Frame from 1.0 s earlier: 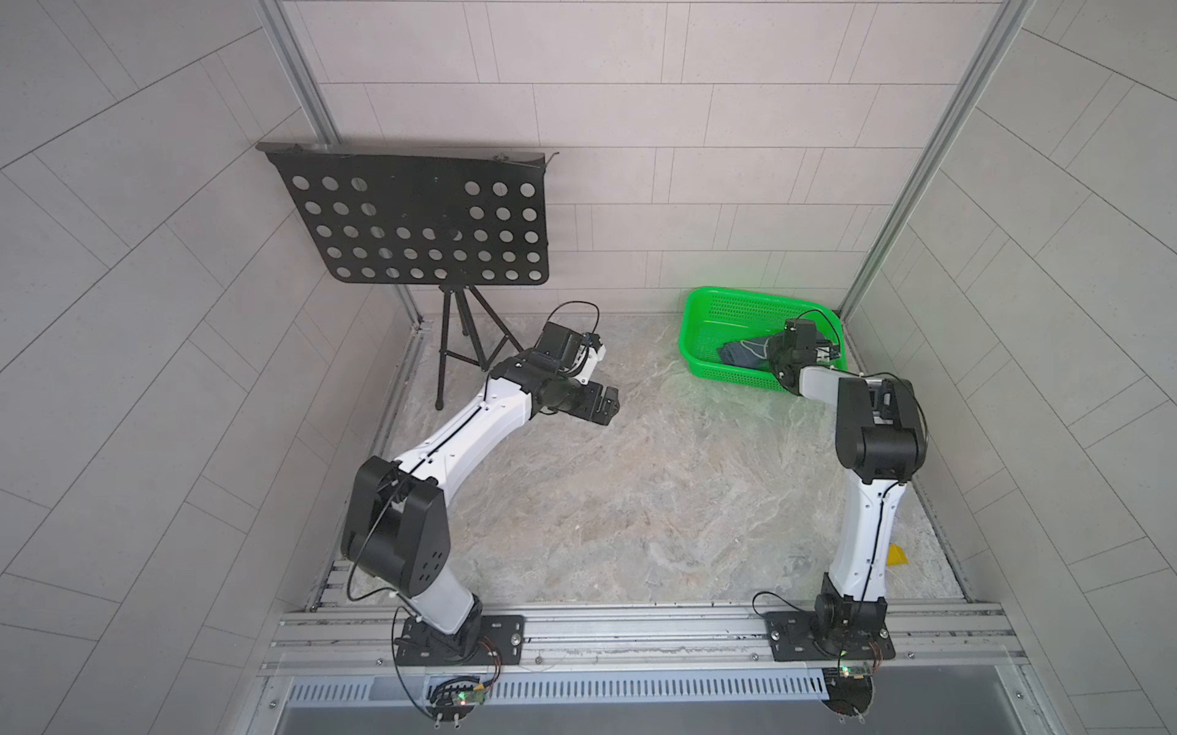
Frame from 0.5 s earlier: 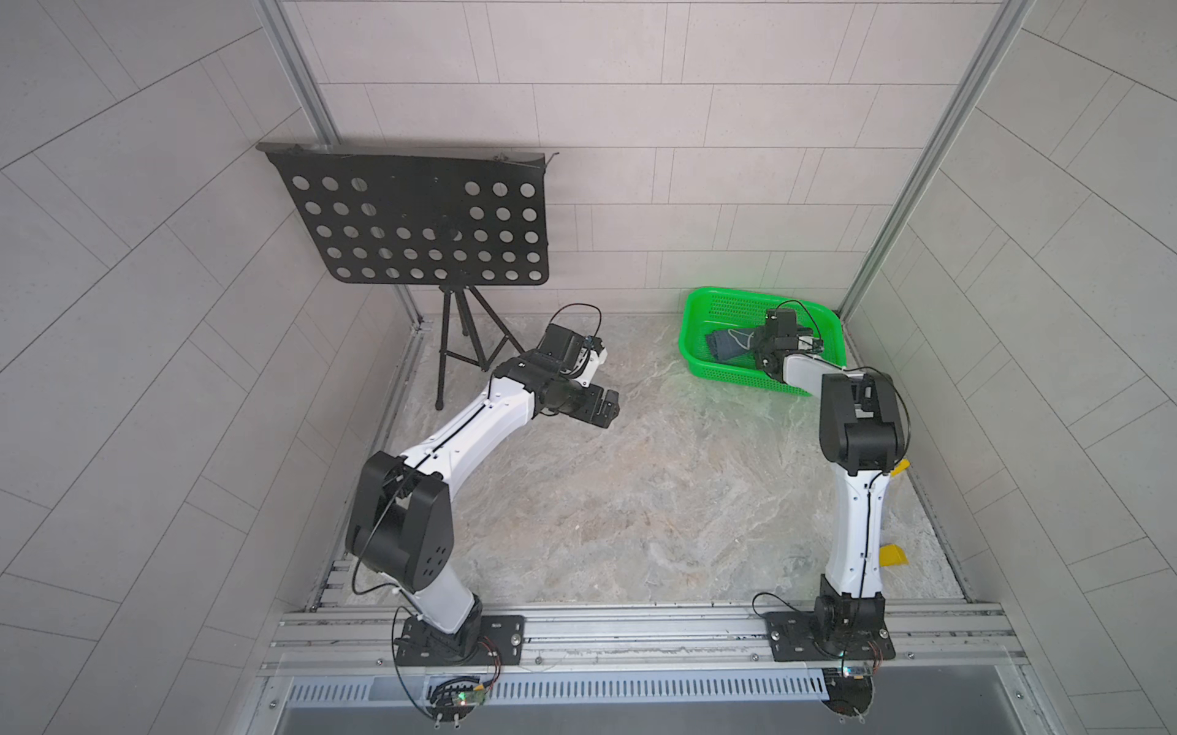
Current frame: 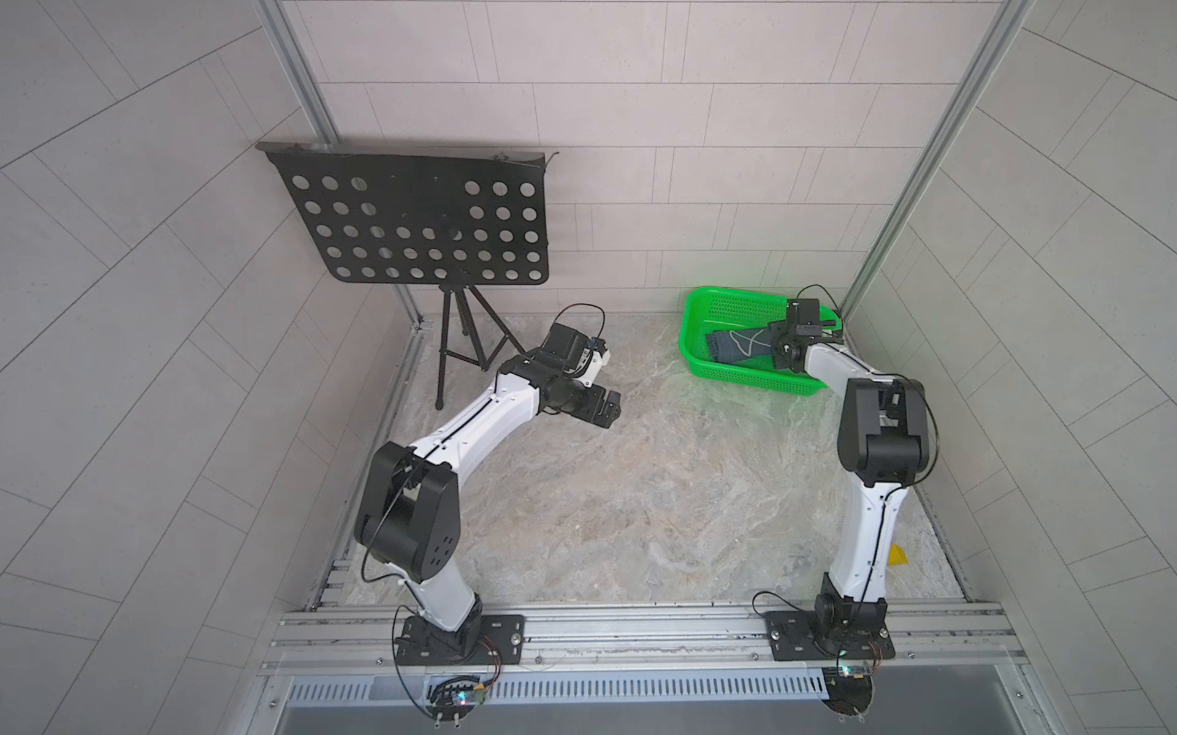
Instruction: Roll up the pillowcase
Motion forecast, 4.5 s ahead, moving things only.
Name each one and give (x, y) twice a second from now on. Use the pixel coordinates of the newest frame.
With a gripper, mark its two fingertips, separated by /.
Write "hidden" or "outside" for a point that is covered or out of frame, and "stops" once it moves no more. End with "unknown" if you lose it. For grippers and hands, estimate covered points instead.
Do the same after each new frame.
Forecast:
left gripper: (618, 397)/(611, 423) (617, 397)/(610, 423) (616, 399)/(608, 426) (616, 401)/(607, 428) (603, 391)/(594, 419) (538, 398)/(537, 426) (495, 406)/(499, 433) (497, 409)/(500, 437) (500, 404)/(504, 432) (504, 413)/(508, 441)
right gripper: (772, 353)/(771, 333) (764, 350)/(757, 333) (751, 356)/(743, 340) (741, 351)/(735, 334) (739, 333)/(737, 316) (760, 390)/(762, 370) (776, 433)/(783, 408) stops

